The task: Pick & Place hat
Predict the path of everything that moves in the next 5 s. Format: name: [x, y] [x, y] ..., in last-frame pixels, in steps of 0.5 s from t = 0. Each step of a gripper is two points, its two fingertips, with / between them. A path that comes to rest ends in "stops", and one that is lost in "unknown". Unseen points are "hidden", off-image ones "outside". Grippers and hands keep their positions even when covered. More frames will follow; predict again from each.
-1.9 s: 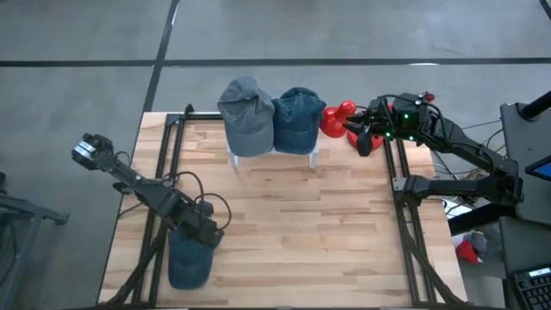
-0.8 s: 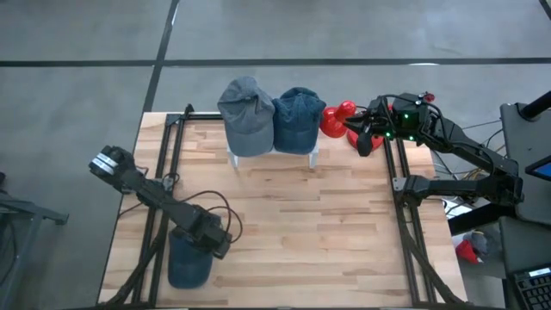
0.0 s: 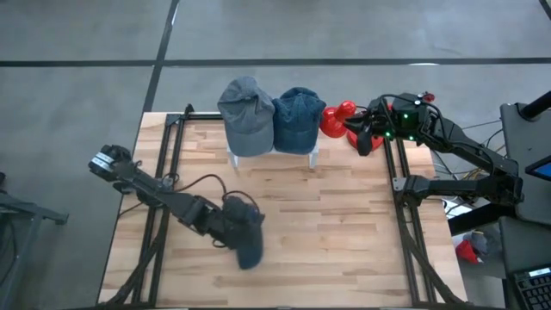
dark blue baseball cap: [243, 232] [286, 221] [295, 221] stops
robot's left gripper: [251, 230]/[251, 230] [295, 212]/[296, 212] [304, 209]/[310, 212] [277, 205]/[284, 210] [253, 206]/[259, 211] [235, 206]/[239, 211] [221, 199]/[224, 205] [215, 195]/[217, 201] [211, 188]/[212, 195] [204, 188]/[204, 195] [201, 189]/[200, 196]
robot's right gripper: [342, 125]/[344, 122] [348, 138]/[348, 136] [363, 146]/[363, 142] [371, 177]/[369, 173] [356, 187]/[356, 185] [332, 203]/[333, 201] [314, 202]/[315, 201] [311, 207]/[311, 206] [295, 194]/[295, 193] [284, 187]/[285, 187] [286, 213]/[286, 212]

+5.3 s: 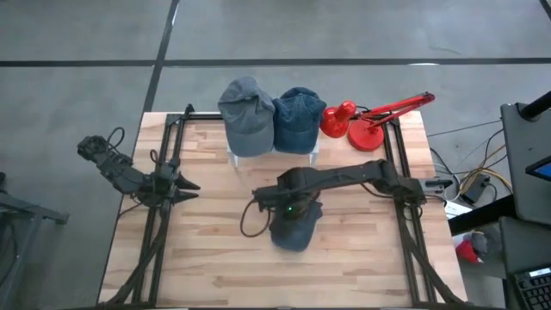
robot's right gripper: [295, 222]/[295, 222] [288, 205]/[289, 204] [299, 206]/[300, 206] [316, 224]/[317, 222] [323, 229]/[326, 224] [318, 224]/[325, 217] [315, 220]/[323, 212] [309, 218]/[317, 210] [306, 221]/[314, 213] [302, 232]/[309, 223] [316, 224]/[317, 222]

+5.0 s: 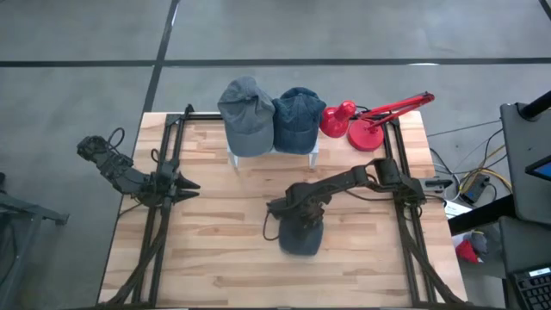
dark blue baseball cap: [300, 226] [307, 216] [305, 190] [303, 140] [302, 115] [301, 107] [299, 114] [297, 118] stops
robot's right gripper: [316, 224]/[317, 222] [325, 213]/[326, 213] [315, 189]/[315, 189] [317, 127]/[317, 127] [323, 106]/[323, 105] [318, 101]/[318, 101] [316, 106]/[316, 106] [312, 111]/[312, 111] [311, 114]/[312, 111] [319, 113]/[322, 108] [341, 107]/[343, 101]

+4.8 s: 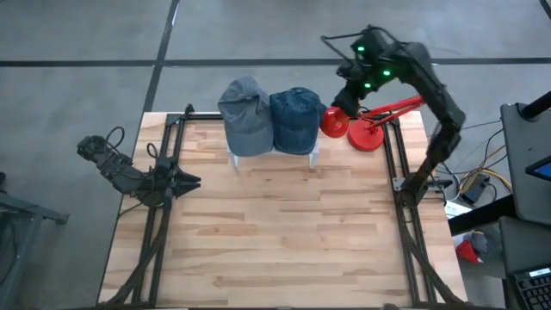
robot's left gripper: [202, 182]/[202, 187] [202, 181]/[202, 187] [208, 182]/[207, 190] [213, 180]/[213, 187] [213, 174]/[214, 181] [211, 169]/[213, 175] [211, 169]/[213, 175] [214, 178]/[215, 184] stops
robot's right gripper: [330, 107]/[333, 102] [350, 113]/[351, 107] [347, 138]/[347, 131] [351, 143]/[351, 137] [354, 152]/[354, 145] [352, 160]/[352, 153] [359, 162]/[359, 157] [352, 168]/[352, 163] [349, 168]/[350, 162] stops

